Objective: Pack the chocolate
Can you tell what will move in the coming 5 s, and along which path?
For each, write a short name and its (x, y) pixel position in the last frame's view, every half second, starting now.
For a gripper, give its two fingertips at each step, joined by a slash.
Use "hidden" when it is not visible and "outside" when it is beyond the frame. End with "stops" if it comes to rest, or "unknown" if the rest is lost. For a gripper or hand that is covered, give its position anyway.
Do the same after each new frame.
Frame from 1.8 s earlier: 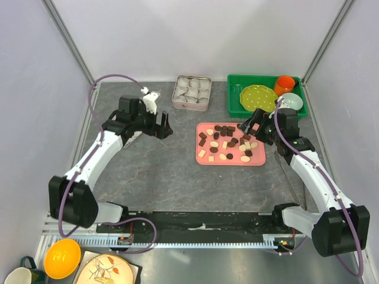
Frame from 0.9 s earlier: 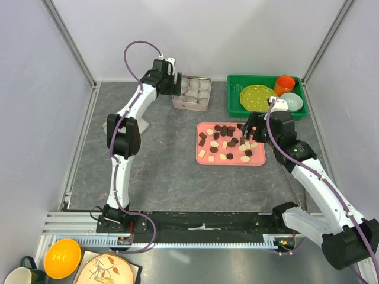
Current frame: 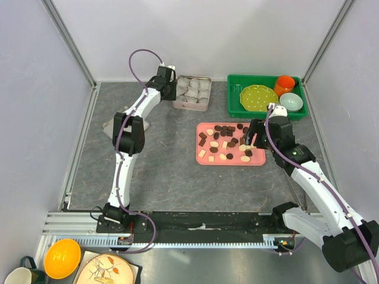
square tin with white paper cups: (192, 93) (191, 93) (189, 102) (182, 115) (173, 138) (173, 162) (171, 171) (173, 182) (188, 190) (196, 188) (197, 181)
robot's left gripper: (169, 98)/(175, 98) (171, 98)/(174, 99) (172, 104)/(173, 104) (160, 121)/(161, 121) (150, 142)/(151, 142) (149, 162)/(149, 163) (146, 167)/(146, 167) (147, 170)/(148, 170) (167, 174)/(167, 174) (178, 169)/(178, 169) (181, 160)/(181, 162)
robot's right gripper: (245, 135)/(261, 137) (244, 137)/(260, 139) (243, 139)/(258, 141) (242, 143)/(257, 145) (233, 164)/(244, 164) (221, 175)/(232, 174) (215, 173)/(225, 172) (203, 165)/(214, 163) (248, 137)/(262, 141) (270, 143)/(281, 148) (268, 144)/(278, 149)

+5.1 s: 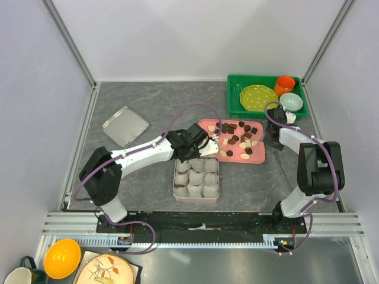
pink tray of chocolates: (232, 141) (216, 139) (203, 138) stops
metal tongs: (296, 179) (296, 179) (296, 179) (296, 179) (296, 179) (296, 179) (288, 178) (261, 173) (261, 173) (261, 173) (262, 169)
white oval chocolate: (211, 128) hidden hidden hidden hidden hidden hidden hidden hidden hidden (185, 125)
robot's left gripper: (185, 153)/(185, 155) (183, 151)/(183, 153) (168, 140)/(170, 142) (178, 145)/(179, 146) (182, 150)/(183, 152) (180, 153)/(181, 155) (175, 134)/(177, 136) (169, 139)/(170, 141) (168, 140)/(169, 142) (164, 142)/(166, 144) (160, 143)/(161, 145)
robot's right gripper: (267, 142)/(277, 147) (251, 140)/(262, 144) (241, 135)/(255, 138) (277, 137)/(293, 142) (276, 152)/(291, 153) (273, 158)/(284, 158) (276, 163)/(277, 163) (250, 154)/(250, 154) (248, 161)/(255, 160) (252, 166)/(256, 166) (253, 167)/(253, 167)

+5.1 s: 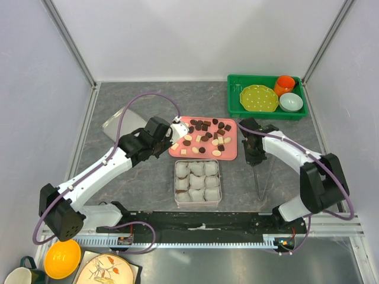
metal tongs: (262, 169) (232, 170) (206, 186) (199, 184) (198, 183) (198, 183) (198, 183) (198, 183) (198, 183) (197, 166) (200, 143)
robot's left gripper: (160, 143)/(161, 145) (140, 131)/(154, 143) (126, 129)/(145, 140) (125, 129)/(143, 138) (125, 130)/(143, 139) (148, 149)/(155, 166) (161, 167)/(161, 188) (166, 169)/(164, 188) (168, 177)/(167, 183) (168, 180)/(168, 180) (168, 167)/(168, 167)
robot's right gripper: (253, 165)/(253, 165) (217, 169)/(217, 169) (196, 186)/(196, 186) (189, 187)/(189, 187) (184, 189)/(186, 183) (188, 165)/(196, 151) (210, 163)/(221, 153) (215, 163)/(226, 154) (215, 163)/(226, 156) (216, 163)/(227, 156) (218, 160)/(234, 150)

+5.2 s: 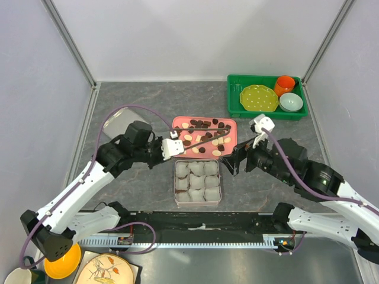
metal tongs: (201, 134) (200, 132) (187, 111) (184, 108) (187, 112) (191, 117) (192, 117) (192, 116) (192, 116) (193, 118) (196, 123)
robot's left gripper: (170, 157)/(170, 157) (174, 160)/(174, 160) (168, 141)/(168, 141) (167, 138)/(167, 138) (168, 142)/(168, 142) (172, 148)/(172, 148) (173, 149)/(173, 149) (173, 148)/(173, 148) (174, 148)/(174, 148) (174, 150)/(174, 150) (175, 151)/(175, 151)
robot's right gripper: (220, 156)/(238, 144) (213, 164)/(226, 146) (199, 148)/(212, 132) (200, 123)/(205, 112) (199, 119)/(202, 108) (199, 109)/(199, 99) (192, 116)/(191, 106) (192, 123)/(193, 114) (185, 125)/(186, 116) (183, 125)/(184, 118) (187, 127)/(188, 125)

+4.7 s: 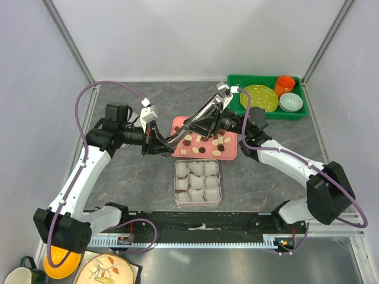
metal tongs: (195, 121) (196, 124) (200, 123) (205, 117) (204, 111) (197, 107) (191, 108) (186, 109) (186, 113) (187, 111) (189, 125)
white oval chocolate: hidden (185, 125) (185, 125) (185, 125) (185, 125) (185, 125) (185, 125) (185, 125) (185, 125) (184, 123) (184, 135)
robot's left gripper: (174, 150)/(174, 150) (176, 151)/(176, 152) (170, 143)/(176, 159) (154, 130)/(167, 143) (154, 133)/(167, 144) (153, 132)/(167, 142) (148, 131)/(163, 139) (147, 134)/(162, 142) (146, 134)/(161, 142) (145, 136)/(160, 144) (142, 138)/(158, 145)
robot's right gripper: (184, 126)/(184, 121) (189, 127)/(189, 125) (197, 121)/(199, 118) (206, 110)/(209, 108) (203, 105)/(206, 103) (192, 104)/(194, 103) (186, 104)/(191, 101) (183, 106)/(189, 102) (182, 111)/(189, 107) (183, 110)/(186, 107) (184, 120)/(188, 116)

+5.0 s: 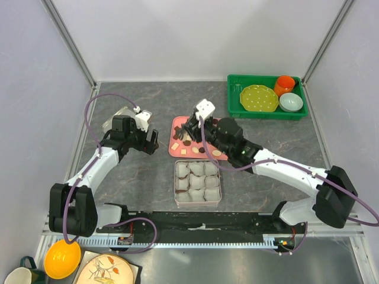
metal tongs: (189, 126) (187, 146) (185, 152) (184, 151) (181, 128) (179, 116) (178, 115) (184, 113) (189, 111) (195, 129) (199, 148)
white oval chocolate: (184, 136) (184, 158) (183, 165) (185, 170) stops
brown rectangular chocolate: (178, 129) (178, 129) (178, 129) (178, 129) (178, 129) (178, 129) (178, 129) (182, 126) (186, 122) (191, 140) (197, 159)
robot's right gripper: (183, 124)/(187, 120) (180, 148)/(183, 144) (177, 152)/(182, 146) (175, 151)/(181, 145) (173, 121)/(179, 116) (174, 112)/(182, 107) (174, 113)/(181, 108) (177, 111)/(181, 108) (181, 108)/(185, 106) (191, 129)/(194, 126) (193, 146)/(197, 142)

